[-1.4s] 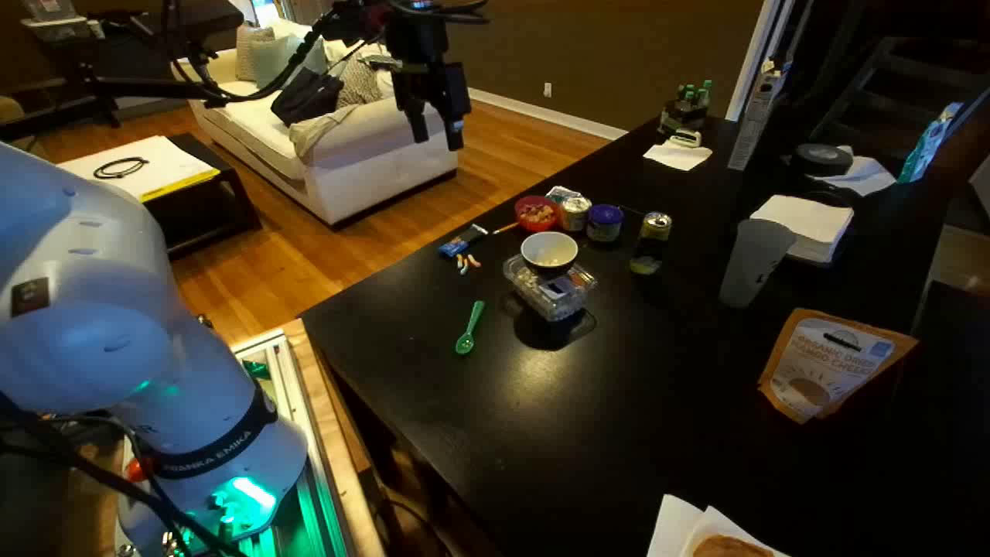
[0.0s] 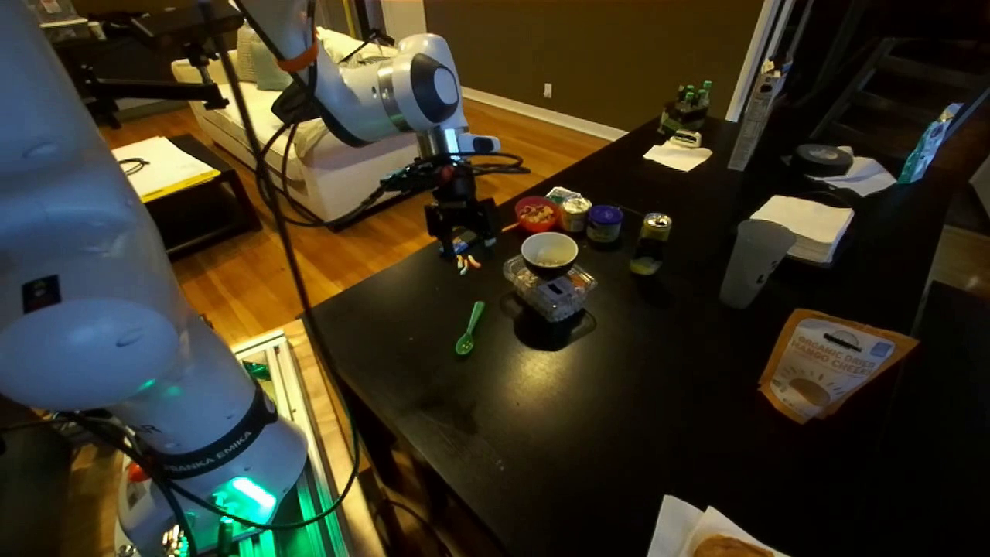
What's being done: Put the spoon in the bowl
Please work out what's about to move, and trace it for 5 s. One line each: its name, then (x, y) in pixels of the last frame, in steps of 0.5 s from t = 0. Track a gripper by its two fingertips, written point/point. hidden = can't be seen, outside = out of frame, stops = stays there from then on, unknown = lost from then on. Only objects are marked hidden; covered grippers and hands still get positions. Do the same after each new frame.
green plastic spoon: (470, 330) (470, 330) (470, 330) (470, 330) (470, 330) (469, 330) (469, 298) (468, 235) (512, 216) (547, 225) (548, 241)
gripper: (490, 258)/(454, 257) (494, 264)/(458, 264) (476, 295)/(440, 292) (487, 307)/(455, 305) (485, 317)/(469, 317) (480, 327)/(467, 327) (477, 303)/(471, 303) (476, 228)/(470, 227) (522, 205)/(515, 204) (557, 214)/(551, 213) (557, 232)/(552, 230)

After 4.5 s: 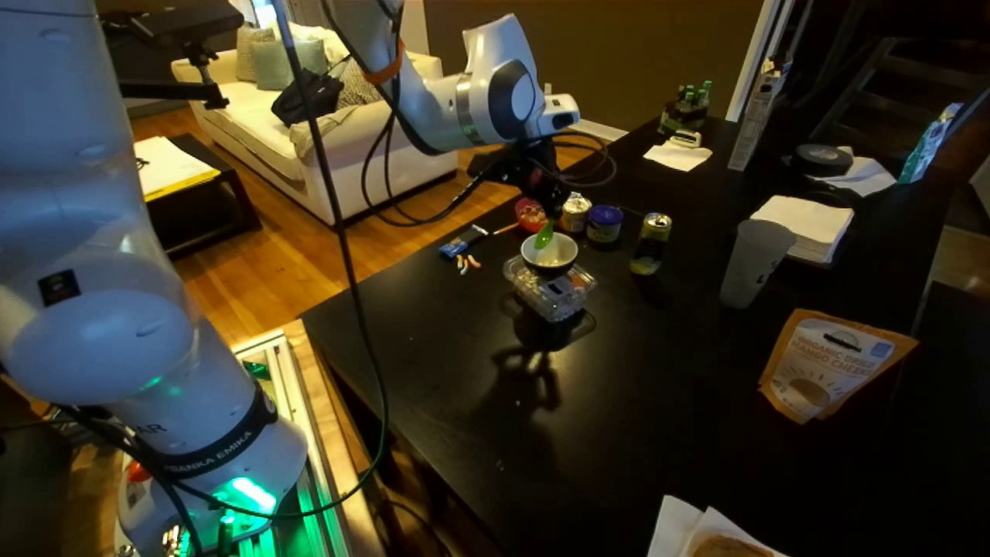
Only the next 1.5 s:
green plastic spoon: (549, 226) (548, 242) stops
gripper: (558, 215)/(552, 214) (557, 233)/(552, 231) (556, 239)/(546, 235) (540, 218)/(514, 211)

